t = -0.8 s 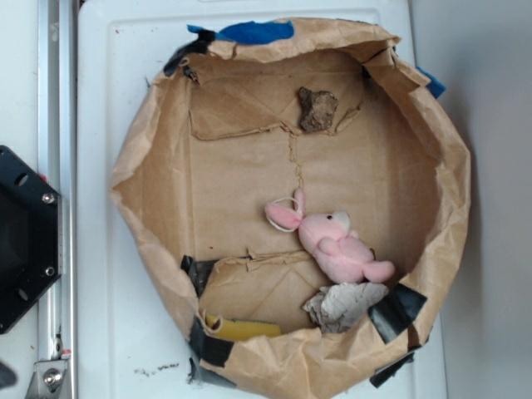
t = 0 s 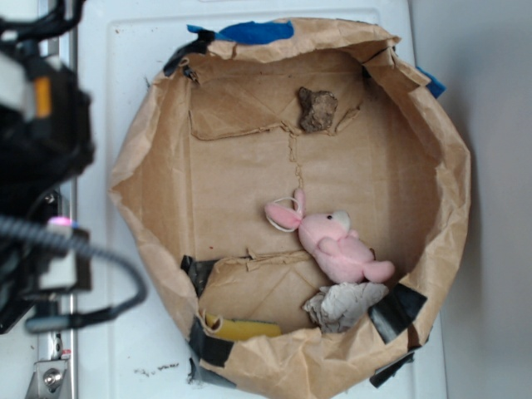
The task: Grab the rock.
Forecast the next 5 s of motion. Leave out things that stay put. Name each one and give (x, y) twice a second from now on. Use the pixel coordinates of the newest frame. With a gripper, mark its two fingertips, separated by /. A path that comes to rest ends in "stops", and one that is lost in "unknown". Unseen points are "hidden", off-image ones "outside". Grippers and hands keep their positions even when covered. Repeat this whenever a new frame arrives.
robot's right gripper: (71, 141)/(73, 267) (196, 105)/(198, 203) (226, 97)/(229, 195) (231, 100)/(238, 195) (287, 120)/(297, 206) (322, 140)/(335, 224) (312, 148)/(336, 226) (286, 148)/(330, 218) (290, 146)/(333, 215) (295, 132)/(337, 196) (293, 112)/(336, 174)

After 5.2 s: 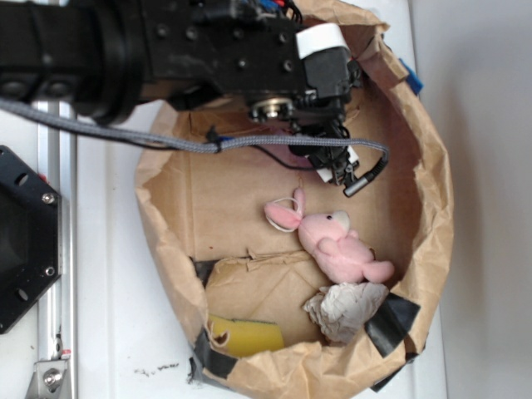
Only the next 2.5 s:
robot's right gripper: (295, 107)/(337, 168) (303, 110)/(344, 168) (306, 108)/(346, 166) (311, 102)/(351, 156) (319, 110)/(348, 147) (311, 118)/(338, 157)

